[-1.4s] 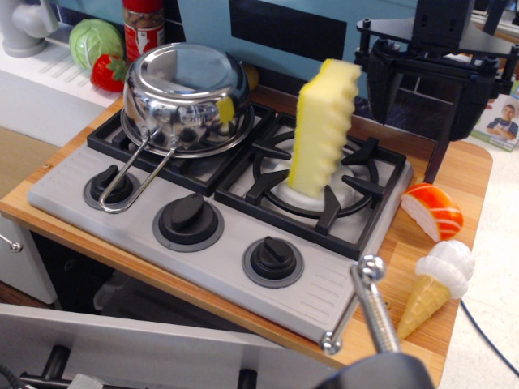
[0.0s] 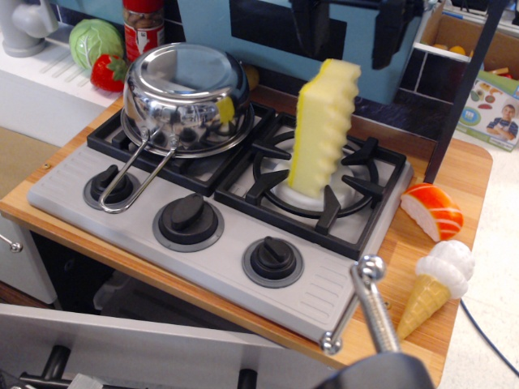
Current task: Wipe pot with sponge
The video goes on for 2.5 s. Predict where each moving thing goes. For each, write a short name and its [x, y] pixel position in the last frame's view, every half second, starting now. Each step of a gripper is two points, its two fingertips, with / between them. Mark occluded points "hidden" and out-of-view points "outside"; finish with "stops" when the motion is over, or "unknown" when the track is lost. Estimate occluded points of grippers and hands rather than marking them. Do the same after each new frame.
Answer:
yellow sponge: [323, 128] [323, 128] [324, 128] [315, 109] [278, 69] [217, 10]
black robot gripper: [311, 54]/[379, 67] [305, 70]/[367, 86] [304, 92]/[362, 111] [297, 75]/[339, 86] [294, 65]/[324, 71] outside

